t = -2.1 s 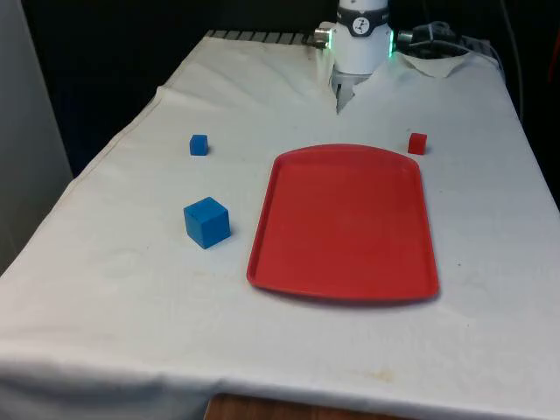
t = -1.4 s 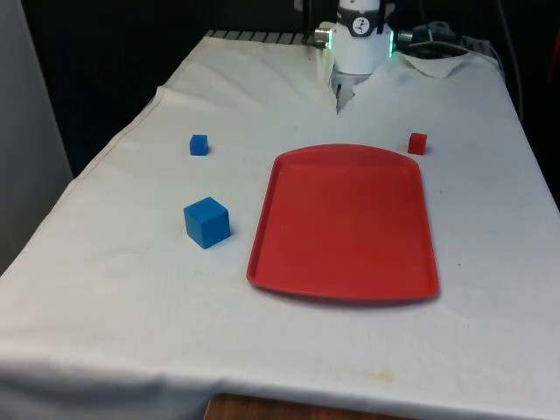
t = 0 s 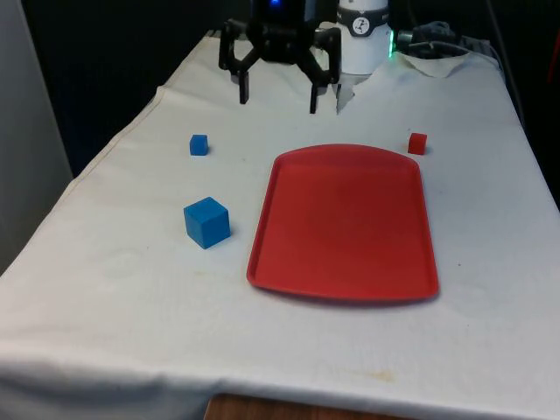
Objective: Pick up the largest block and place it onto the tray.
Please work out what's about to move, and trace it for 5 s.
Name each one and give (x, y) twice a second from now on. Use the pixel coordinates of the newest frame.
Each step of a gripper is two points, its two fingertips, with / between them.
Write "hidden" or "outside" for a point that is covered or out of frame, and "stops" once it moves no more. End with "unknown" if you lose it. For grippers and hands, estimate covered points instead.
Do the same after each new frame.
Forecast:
large blue block: (207, 222) (207, 222) (207, 222) (207, 222) (207, 222) (207, 222) (207, 222) (207, 222) (205, 222) (201, 214) (195, 194)
black robot gripper: (243, 103)/(312, 113) (218, 119)/(285, 129) (195, 140)/(259, 152) (188, 155)/(248, 170) (185, 168)/(242, 187) (185, 180)/(238, 203) (185, 192)/(234, 219) (183, 199)/(228, 227) (185, 206)/(222, 230) (188, 204)/(213, 222) (182, 183)/(208, 203)

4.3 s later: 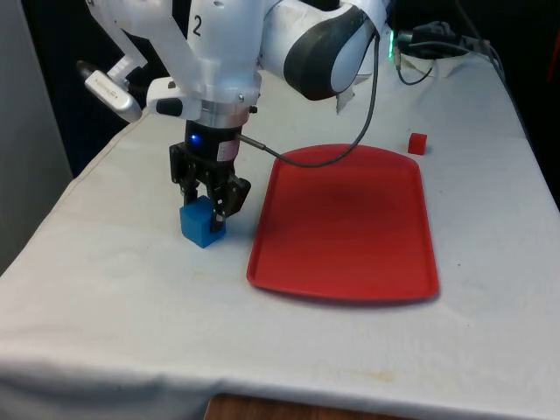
large blue block: (203, 221) (197, 202) (192, 183) (191, 163) (212, 145) (235, 129) (262, 124) (287, 126) (287, 126) (295, 133) (309, 145)
black robot gripper: (190, 212)/(215, 230) (184, 191)/(210, 211) (179, 171)/(205, 191) (178, 150)/(205, 172) (197, 131)/(227, 154) (220, 115)/(252, 138) (246, 111)/(278, 134) (271, 112)/(304, 136) (272, 112)/(304, 136) (278, 120)/(313, 143) (290, 134)/(327, 155)

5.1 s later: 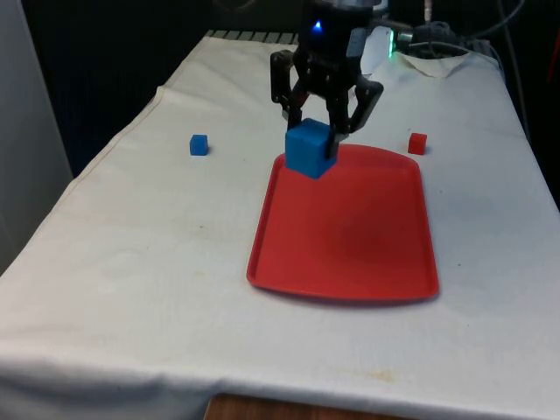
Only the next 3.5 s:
large blue block: (312, 148) (322, 164) (332, 181) (340, 197) (342, 213) (345, 229) (344, 235) (344, 237)
black robot gripper: (293, 136)/(330, 157) (303, 157)/(342, 173) (313, 178)/(353, 188) (319, 197)/(361, 203) (322, 214)/(363, 217) (325, 231)/(365, 232) (316, 234)/(371, 233) (310, 232)/(375, 230)

